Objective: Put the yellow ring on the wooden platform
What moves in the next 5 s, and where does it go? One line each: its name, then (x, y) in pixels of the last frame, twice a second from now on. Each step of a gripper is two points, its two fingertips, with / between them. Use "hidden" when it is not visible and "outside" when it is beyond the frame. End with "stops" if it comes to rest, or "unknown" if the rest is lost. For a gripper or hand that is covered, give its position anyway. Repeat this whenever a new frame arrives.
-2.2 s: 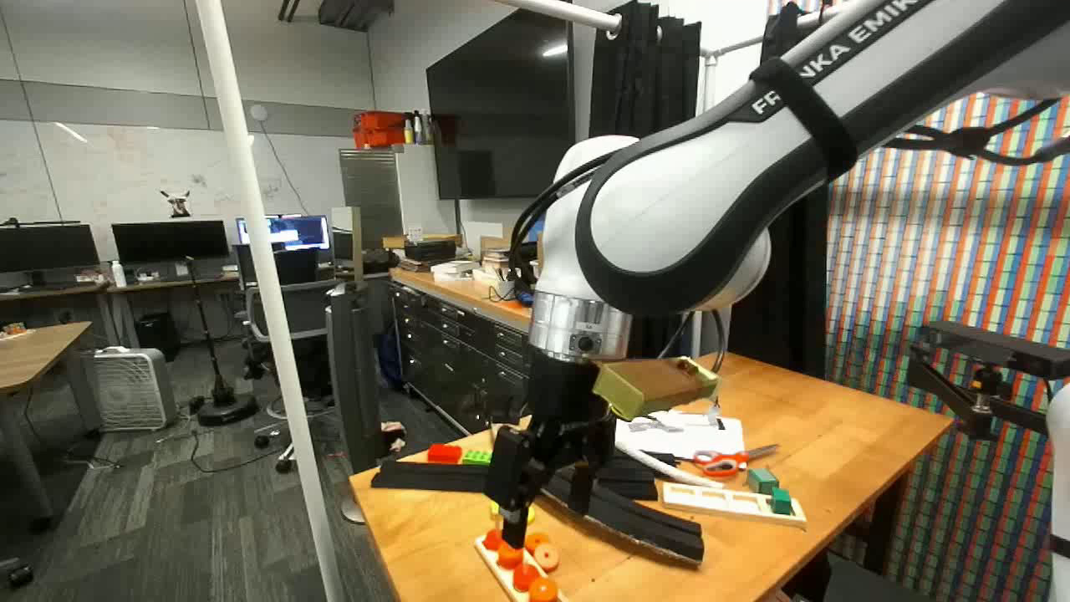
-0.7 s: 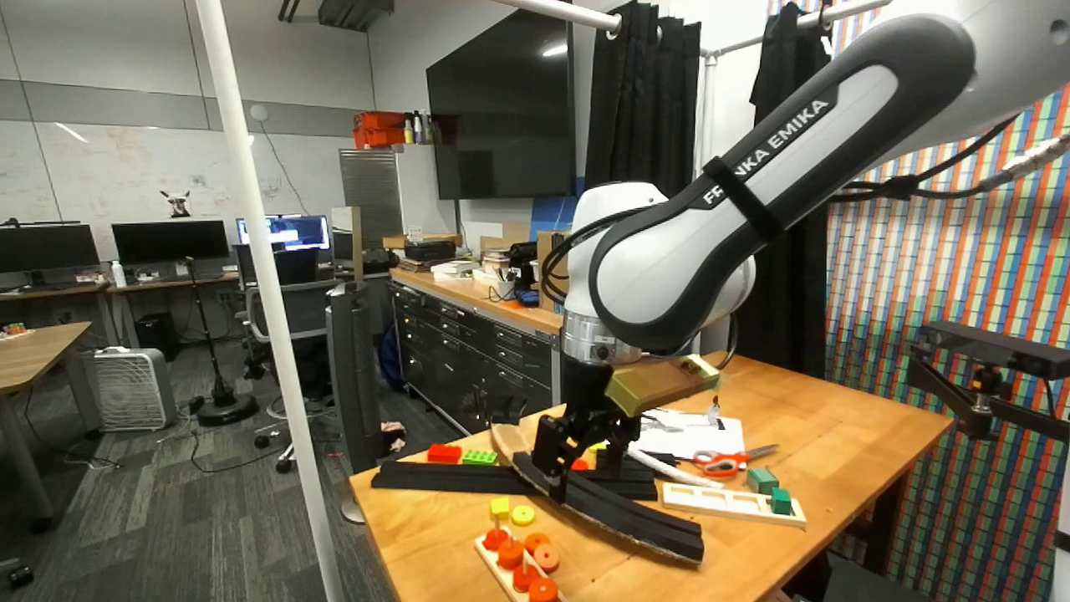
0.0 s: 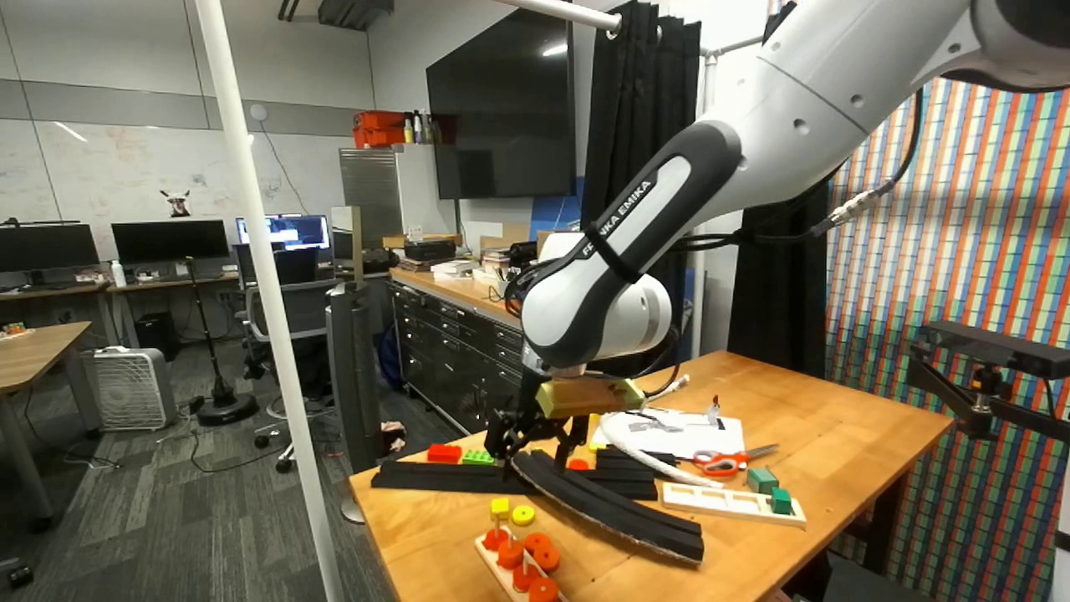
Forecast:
gripper: (556, 470)/(505, 479) (540, 481)/(489, 489) (545, 494)/(496, 503) (551, 504)/(502, 514) (548, 506)/(500, 517) (545, 504)/(496, 514) (534, 515)/(484, 522) (533, 516)/(484, 521) (537, 516)/(487, 522) (538, 516)/(488, 522) (546, 515)/(496, 520)

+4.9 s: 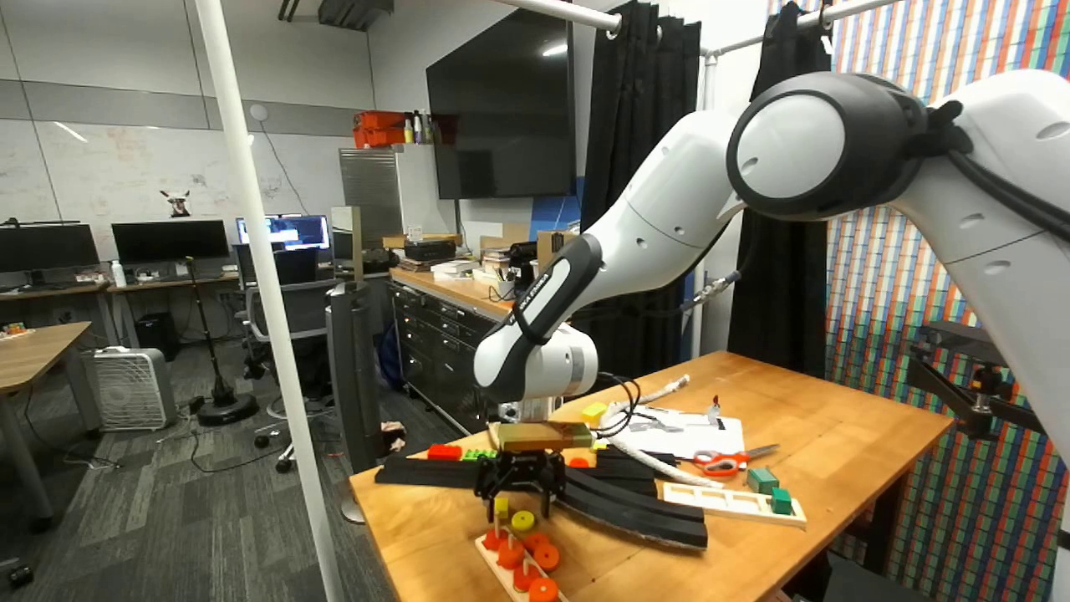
yellow ring: (523, 522) (523, 522) (526, 521) (532, 521) (526, 519) (517, 509) (508, 504) (502, 506) stops
gripper: (543, 515)/(493, 520) (551, 514)/(501, 519) (551, 517)/(514, 522) (546, 517)/(523, 521) (539, 517)/(516, 521) (532, 505)/(508, 510) (518, 498)/(493, 504) (513, 502)/(488, 508) stops

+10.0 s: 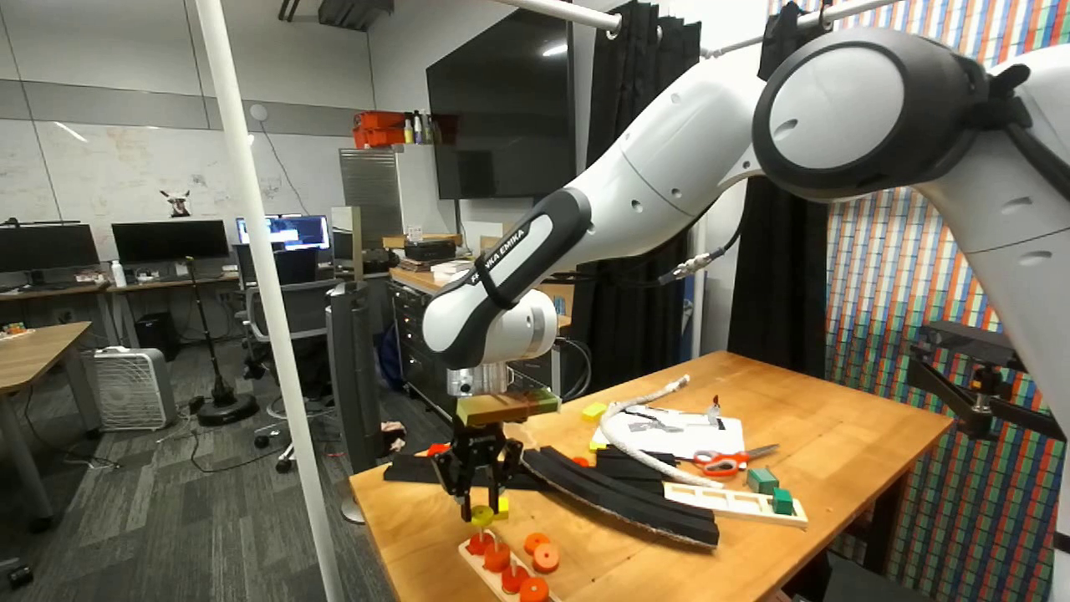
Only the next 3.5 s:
yellow ring: (481, 517) (481, 515) (481, 520) (481, 530) stops
gripper: (494, 511)/(470, 518) (494, 509)/(470, 516) (495, 514)/(471, 521) (511, 517)/(463, 532) (520, 492)/(467, 504) (550, 435)/(496, 434) (613, 430)/(556, 417) (684, 427)/(626, 425)

